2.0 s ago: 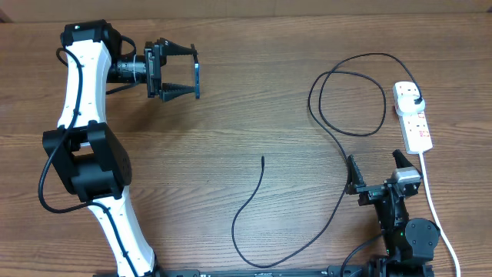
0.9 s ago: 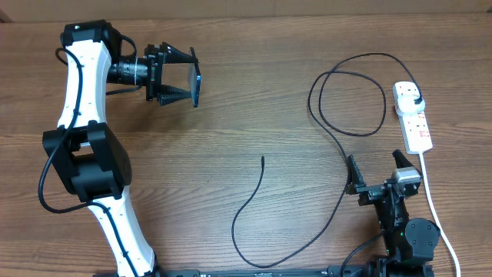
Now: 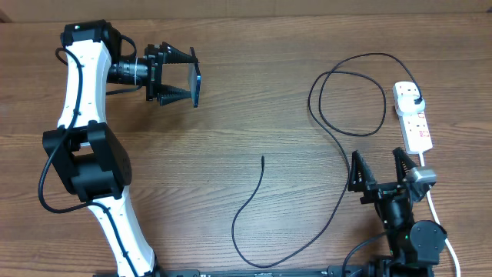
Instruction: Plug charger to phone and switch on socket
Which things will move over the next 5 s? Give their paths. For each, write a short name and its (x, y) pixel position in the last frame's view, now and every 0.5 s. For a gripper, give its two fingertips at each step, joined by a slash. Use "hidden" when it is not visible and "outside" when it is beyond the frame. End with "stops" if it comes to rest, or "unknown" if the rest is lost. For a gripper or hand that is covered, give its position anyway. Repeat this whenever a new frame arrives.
blue-screen smartphone: (195, 78) (195, 78) (195, 78) (201, 82) (211, 87) (237, 90) (266, 101) (284, 110) (294, 117) (300, 122) (302, 124)
robot's left gripper: (193, 90)/(196, 61) (193, 90)/(196, 61) (193, 90)/(196, 61) (195, 91)/(199, 62) (210, 98)/(220, 71) (236, 103)/(250, 78) (261, 113)/(276, 89) (280, 120)/(295, 97) (290, 128)/(305, 104) (296, 131)/(311, 108) (300, 135)/(315, 111)
robot's right gripper: (358, 152)/(396, 149) (351, 130)/(386, 131) (323, 119)/(345, 121) (316, 117)/(328, 120) (317, 116)/(329, 124) (301, 117)/(319, 129) (293, 117)/(314, 130) (294, 117)/(315, 132) (298, 116)/(316, 129) (302, 118)/(316, 128) (306, 119)/(315, 126)

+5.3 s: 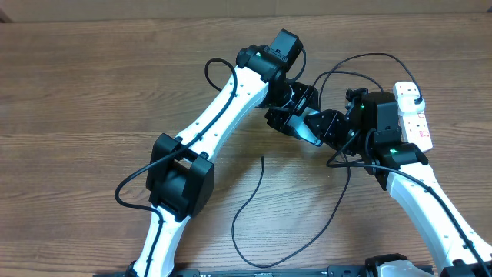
blue-screen smartphone: (304, 125) (305, 125) (305, 125) (306, 124) (304, 121) (324, 113) (312, 107) (304, 99) (308, 95) (312, 94) (313, 95)
robot's left gripper: (301, 134)/(316, 110) (303, 135)/(319, 111) (303, 135)/(319, 111) (300, 139)/(321, 106) (289, 128)/(311, 95) (274, 107)/(296, 72) (274, 99)/(296, 62) (281, 98)/(302, 61) (288, 102)/(311, 66) (294, 112)/(316, 76) (295, 110)/(313, 78)
robot's right gripper: (307, 120)/(314, 125) (311, 122)/(314, 124) (313, 123)/(313, 123) (313, 123)/(313, 123) (314, 120)/(314, 120) (333, 114)/(333, 114) (323, 111)/(323, 111) (318, 105)/(318, 105) (318, 100)/(318, 100) stops

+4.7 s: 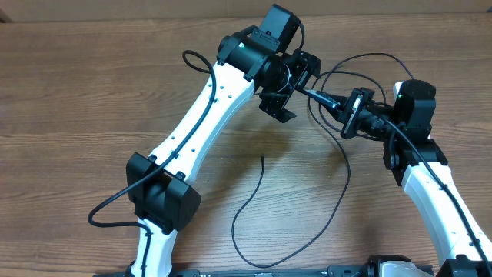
blue-screen smartphone: (313, 94) (313, 96) (314, 96) (314, 95) (314, 95) (314, 96) (314, 98) (312, 99) (273, 84) (236, 72) (213, 70)
robot's left gripper: (295, 113)/(316, 76) (296, 109)/(312, 79) (298, 101)/(307, 86) (298, 98)/(305, 87) (302, 91)/(304, 87) (301, 93)/(302, 90) (301, 92)/(302, 91) (296, 89)/(296, 88) (269, 72)/(269, 72) (233, 63)/(233, 63) (217, 58)/(217, 58)
robot's right gripper: (317, 97)/(317, 97) (316, 98)/(316, 98) (315, 98)/(315, 98) (315, 97)/(315, 97) (316, 97)/(316, 97) (316, 93)/(313, 102) (316, 92)/(312, 103) (322, 77)/(308, 116) (322, 76)/(308, 117) (316, 84)/(313, 115) (290, 103)/(299, 119)

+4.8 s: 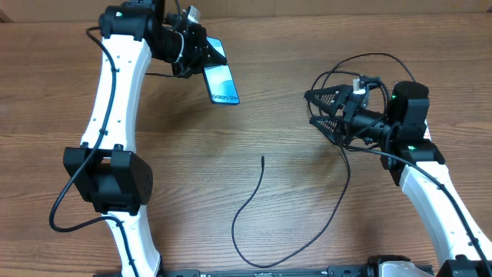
blue-screen smartphone: (219, 72) (203, 68) (203, 68) (203, 68) (203, 68) (203, 68) (202, 68) (197, 66) (194, 65) (194, 64) (196, 52)
robot's left gripper: (223, 61)/(224, 61) (209, 58)/(210, 58) (209, 58)/(210, 57) (209, 58)/(210, 57) (209, 58)/(210, 57) (209, 58)/(210, 57) (209, 57)/(210, 57) (202, 55)/(202, 55) (200, 55)/(200, 54) (200, 54)/(200, 54) (203, 40)/(203, 40)
robot's right gripper: (304, 97)/(310, 118) (273, 112)/(292, 126) (259, 121)/(291, 129) (252, 150)/(287, 157) (248, 156)/(282, 164) (255, 164)/(286, 170) (253, 170)/(279, 172) (256, 165)/(270, 166) (262, 166)/(263, 166) (261, 166)/(261, 166) (234, 133)/(234, 133)

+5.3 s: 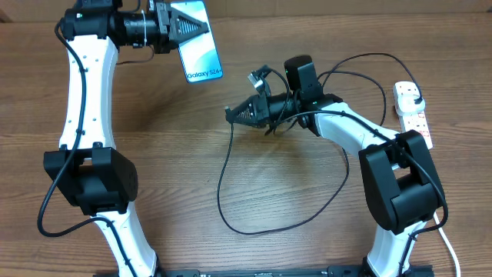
blue-screen smartphone: (197, 42) (198, 25) (197, 15) (203, 16) (211, 19) stops
robot's left gripper: (205, 26)/(205, 26) (204, 4)/(204, 3) outside outside outside stops
robot's right gripper: (229, 117)/(229, 117) (224, 99)/(224, 99) (223, 77)/(223, 77) (224, 73)/(224, 73) stops

